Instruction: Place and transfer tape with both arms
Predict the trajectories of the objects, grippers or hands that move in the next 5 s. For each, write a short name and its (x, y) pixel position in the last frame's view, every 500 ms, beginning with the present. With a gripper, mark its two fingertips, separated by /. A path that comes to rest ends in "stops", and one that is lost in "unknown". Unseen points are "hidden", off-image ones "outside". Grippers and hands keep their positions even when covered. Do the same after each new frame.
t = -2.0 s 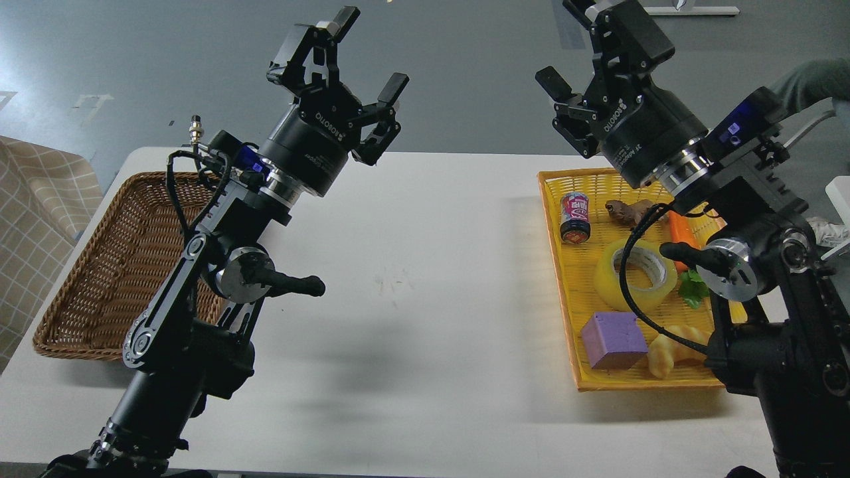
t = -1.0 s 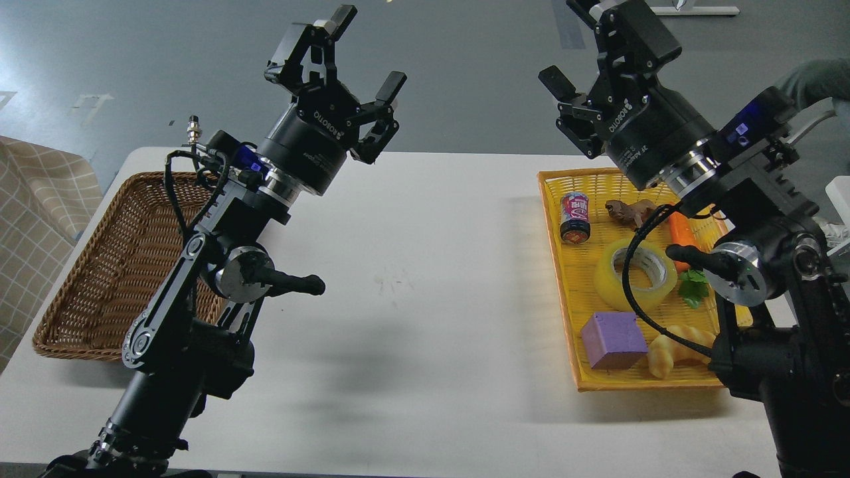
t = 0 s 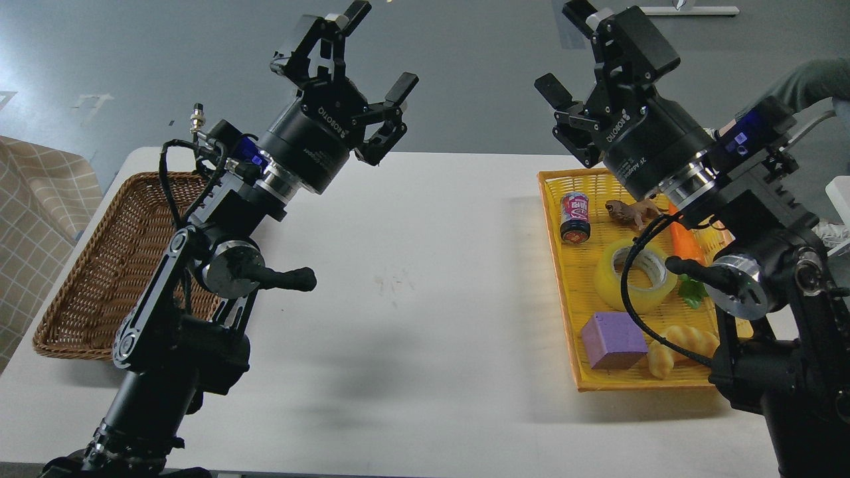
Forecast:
robot's left gripper: (364, 5)/(410, 72) (356, 3)/(402, 69) outside/(397, 64) outside/(394, 59) outside/(392, 58) outside/(388, 56) outside/(383, 58) outside/(380, 59) outside/(376, 56) stops
robot's right gripper: (573, 2)/(543, 73) (572, 3)/(542, 74) (572, 4)/(542, 75) (570, 9)/(542, 79) (566, 16)/(553, 79) (611, 45)/(644, 77) (639, 100)/(689, 117) (653, 158)/(708, 157) (667, 192)/(724, 187) (634, 233)/(687, 228) (623, 242)/(675, 236)

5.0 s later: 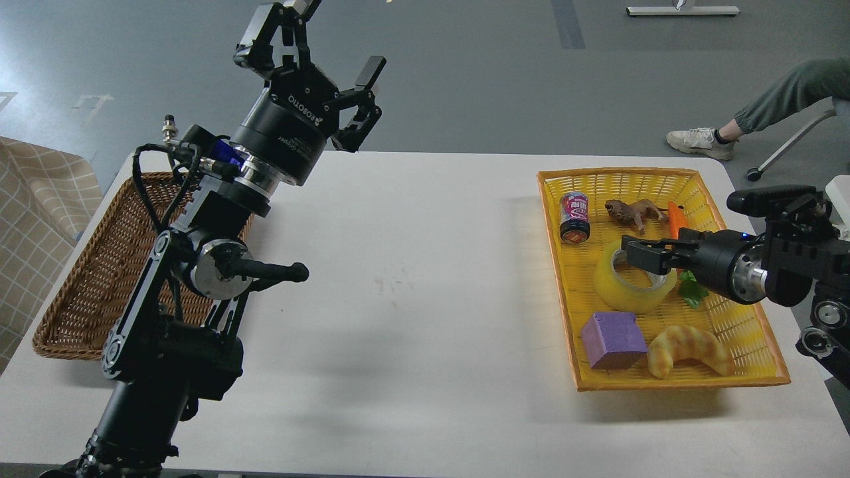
robot's right gripper: (622, 242)/(674, 236) (654, 242)/(708, 238) (654, 250)/(708, 248) (651, 255)/(702, 256) (640, 270)/(687, 269) (634, 266)/(679, 265) (640, 270)/(685, 269) (638, 262)/(676, 260) (631, 264)/(661, 263) (633, 274)/(659, 273) (642, 273)/(657, 273)

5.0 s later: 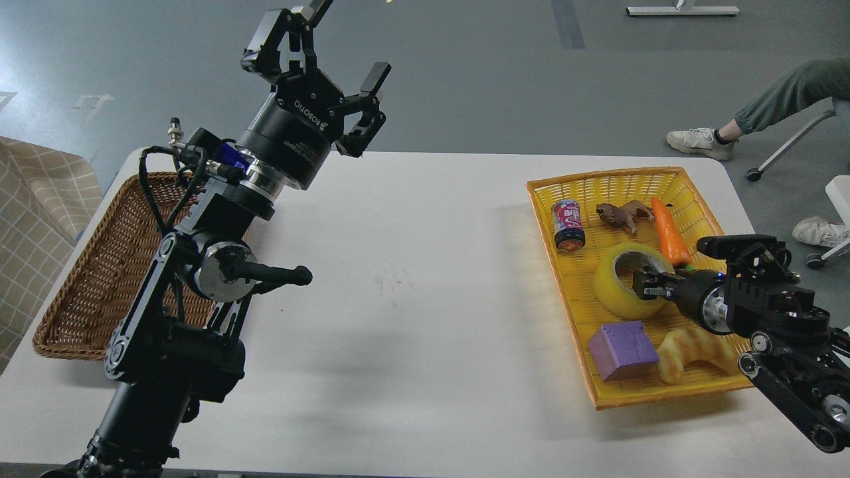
yellow tape roll: (634, 280) (639, 274) (650, 252) (651, 200) (570, 164) (464, 184) (422, 244) (428, 266) (440, 275) (427, 275) (422, 265)
robot's right gripper: (642, 273)/(657, 272) (654, 269)/(658, 269) (675, 248)/(675, 248) (677, 204)/(677, 204) (600, 154)/(600, 154) (476, 171)/(476, 171) (432, 251)/(432, 251) (451, 266)/(451, 266) (456, 270)/(462, 268) (429, 260)/(462, 258) (409, 143)/(455, 157)

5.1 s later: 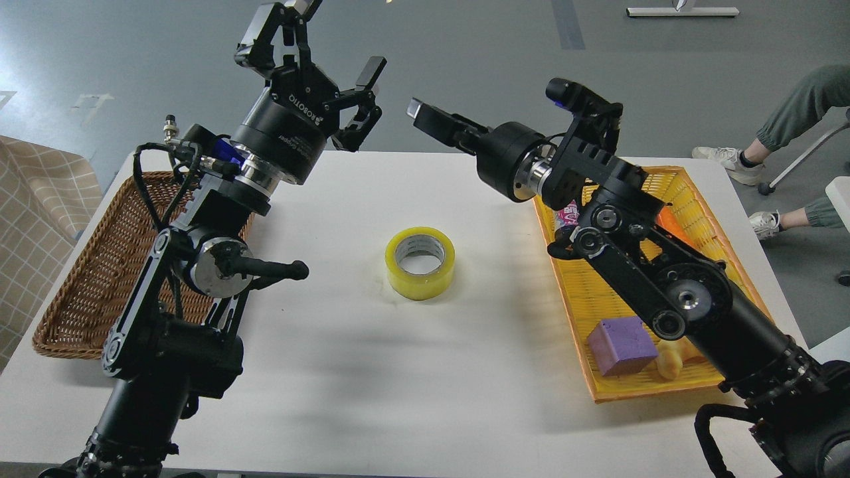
robot's left gripper: outside/(375, 53) outside/(368, 50) outside outside/(346, 37) (407, 60)/(369, 73) (448, 207)/(403, 188) (464, 216)/(419, 194) (451, 220)/(406, 200) (446, 233)/(402, 215) (426, 243)/(382, 228) (427, 247)/(384, 234)
robot's right gripper: (410, 92)/(455, 113) outside/(604, 14) outside outside outside outside outside outside outside/(726, 4) outside outside

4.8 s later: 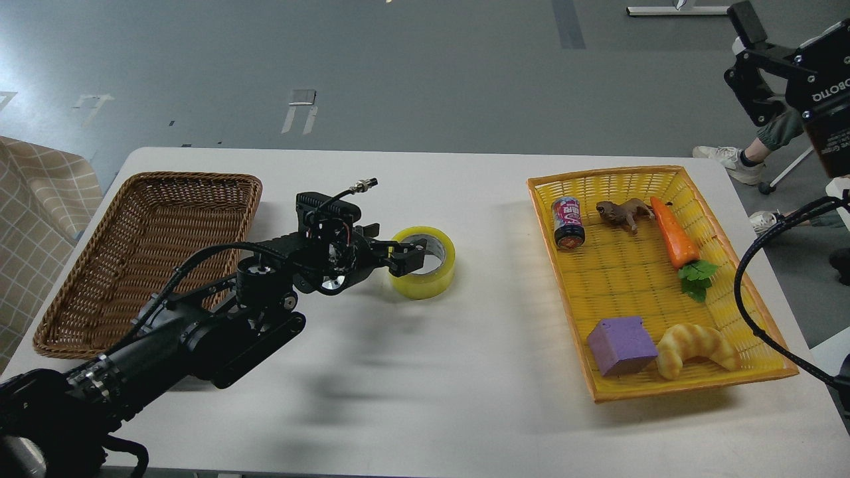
yellow tape roll: (421, 262) (421, 262) (421, 262) (421, 262) (421, 262) (416, 262) (413, 260) (410, 258) (403, 229) (312, 168) (221, 167)
robot's left gripper: (424, 244)/(381, 230) (424, 256)/(383, 241) (408, 252)/(370, 240) (407, 242)/(383, 235) (416, 253)/(390, 244) (401, 246)/(386, 241) (395, 240)/(393, 239) (390, 235)/(390, 235) (380, 211)/(380, 211) (293, 138)/(293, 138) (164, 136)/(164, 136)
robot's right gripper: outside outside/(772, 5) outside/(770, 23) outside/(769, 32) outside/(780, 35) outside/(802, 29) outside/(803, 30) outside/(798, 35) outside/(799, 34) outside/(802, 27) outside/(807, 21)

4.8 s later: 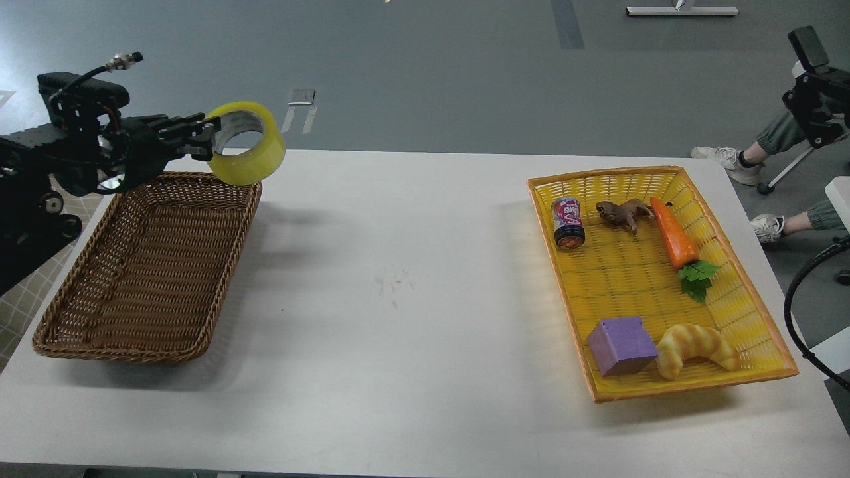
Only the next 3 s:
yellow tape roll: (244, 143) (181, 208) (137, 259) (147, 270) stops
robot's left gripper: (205, 120)/(205, 120) (117, 201)/(117, 201) (106, 244)/(103, 243) (124, 251)/(100, 247) (121, 220)/(70, 216) (222, 117)/(193, 136) (276, 40)/(294, 90)
robot's right gripper: outside/(805, 22) outside/(803, 23) outside/(802, 23) outside/(801, 25) outside/(801, 27) outside/(787, 26) outside/(707, 39)

